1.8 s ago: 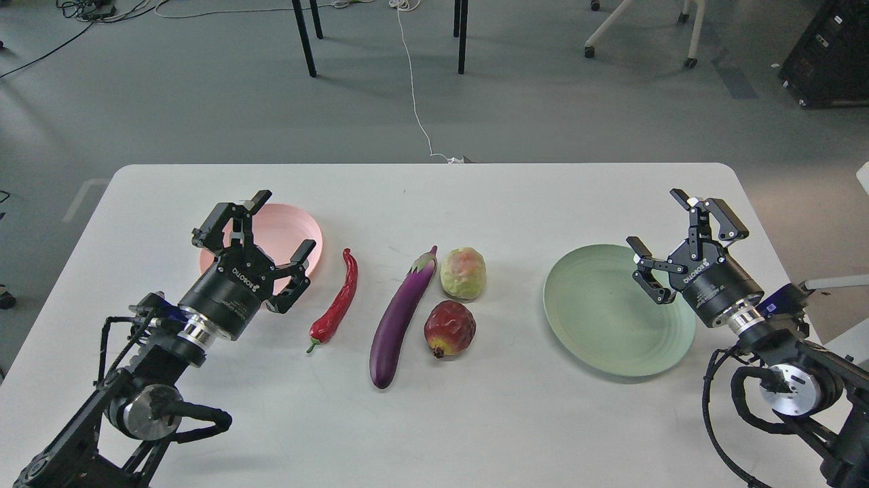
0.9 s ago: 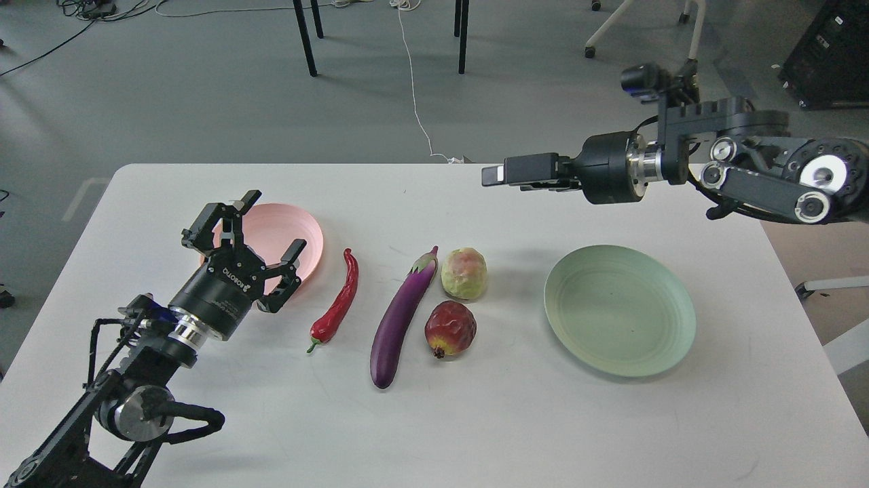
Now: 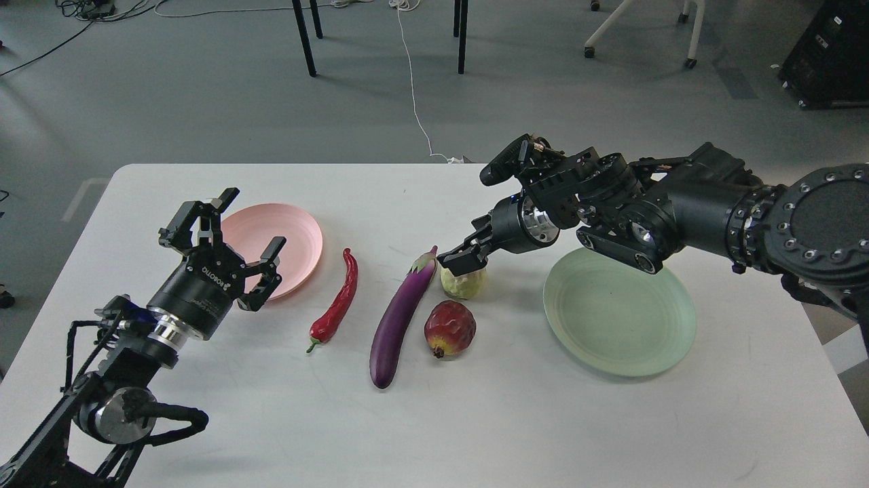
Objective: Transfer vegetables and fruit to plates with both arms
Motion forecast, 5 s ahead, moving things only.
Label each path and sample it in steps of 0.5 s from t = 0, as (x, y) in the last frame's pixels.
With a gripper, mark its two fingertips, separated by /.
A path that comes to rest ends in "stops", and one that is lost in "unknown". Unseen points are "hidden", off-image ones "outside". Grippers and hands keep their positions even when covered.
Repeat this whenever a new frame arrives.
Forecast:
green-pink peach: (463, 274) (463, 274) (463, 274) (517, 254) (570, 235) (622, 259) (645, 289) stops
dark red pomegranate: (449, 328) (449, 328) (449, 328) (449, 328) (449, 328) (449, 328) (449, 328) (449, 328) (449, 328) (448, 327) (503, 288)
robot's left gripper: (240, 192)/(285, 237) (235, 190)/(281, 235) (232, 192)/(279, 237) (232, 192)/(278, 237) (231, 189)/(278, 233) (232, 190)/(280, 235) (232, 190)/(280, 235) (231, 190)/(278, 235) (222, 194)/(270, 239) (217, 197)/(265, 242) (215, 196)/(263, 241)
robot's right gripper: (443, 263)/(475, 231) (450, 274)/(482, 242) (451, 282)/(479, 254) (454, 278)/(471, 261) (550, 236)/(568, 218) (633, 280)/(655, 260) (627, 285)/(660, 255) (487, 287)/(513, 249) (431, 339)/(454, 297) (439, 339)/(453, 313) (458, 299)/(471, 275)

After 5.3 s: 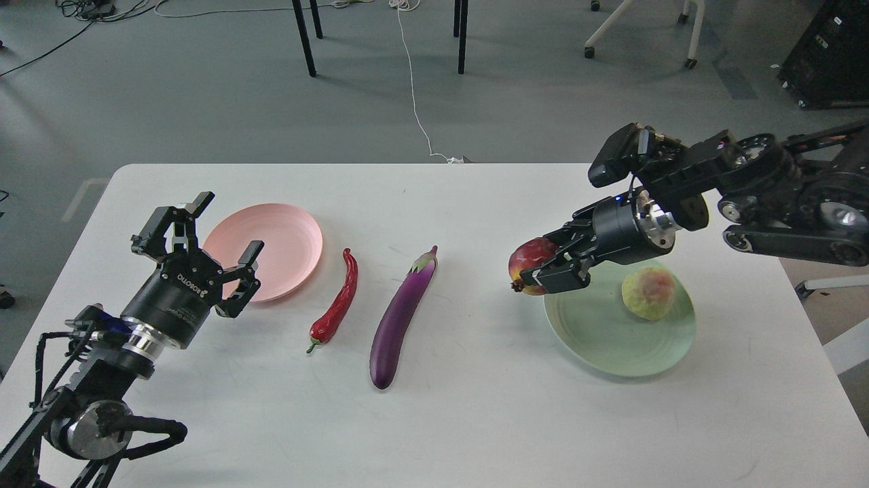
dark red pomegranate: (535, 266) (602, 294) (609, 317) (603, 318) stops
red chili pepper: (338, 301) (338, 301) (338, 301) (338, 301) (338, 301) (338, 301) (338, 301) (338, 301) (338, 301) (342, 301) (299, 261)
robot's left gripper: (215, 196)/(263, 241) (219, 197)/(267, 242) (218, 195)/(266, 240) (171, 159)/(215, 208) (317, 162)/(315, 202) (390, 285)/(350, 258) (366, 307)/(330, 282) (354, 322)/(327, 304) (348, 327)/(323, 311) (335, 327)/(331, 324) (326, 260)/(320, 258)
robot's right gripper: (541, 273)/(556, 251) (597, 304)/(618, 280) (582, 292)/(612, 261) (611, 124)/(618, 164) (692, 148)/(658, 196) (699, 149)/(666, 197) stops

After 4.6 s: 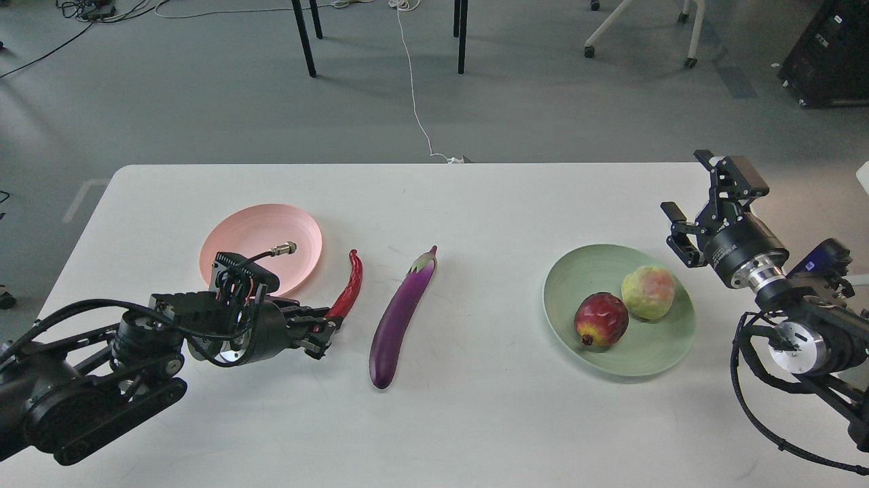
red chili pepper: (344, 301) (294, 257) (255, 230) (252, 250) stops
purple eggplant: (399, 317) (399, 317) (399, 317) (399, 317) (399, 317) (399, 317) (399, 317) (399, 315) (363, 290) (288, 255) (260, 245)
robot's left gripper: (335, 327)/(331, 324) (312, 252)/(307, 249) (246, 256)/(231, 252) (251, 261)/(212, 251) (372, 299)/(338, 276) (396, 332)/(362, 311) (408, 336)/(373, 316) (398, 344)/(392, 340) (348, 302)/(344, 300) (268, 279)/(261, 278) (254, 268)/(244, 267)

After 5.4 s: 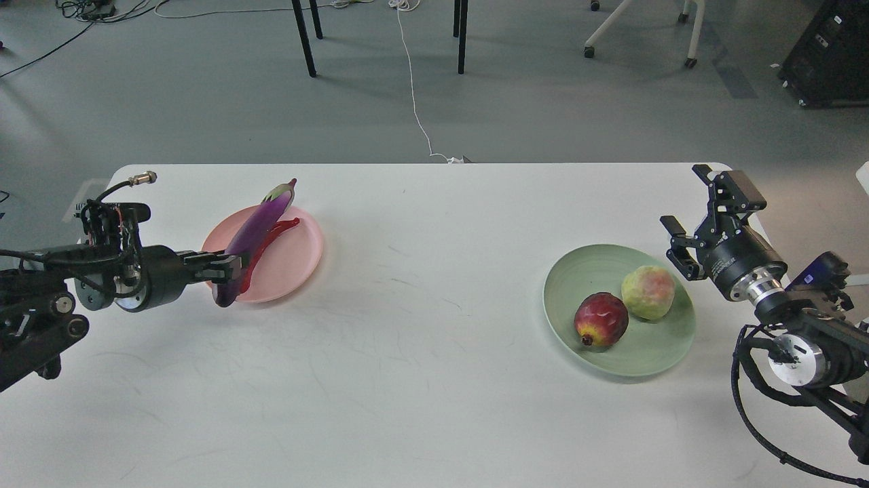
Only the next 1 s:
purple eggplant: (251, 239) (232, 251) (223, 251)
robot's left gripper: (233, 264)/(222, 264) (238, 270)/(193, 268) (257, 191)/(216, 196)

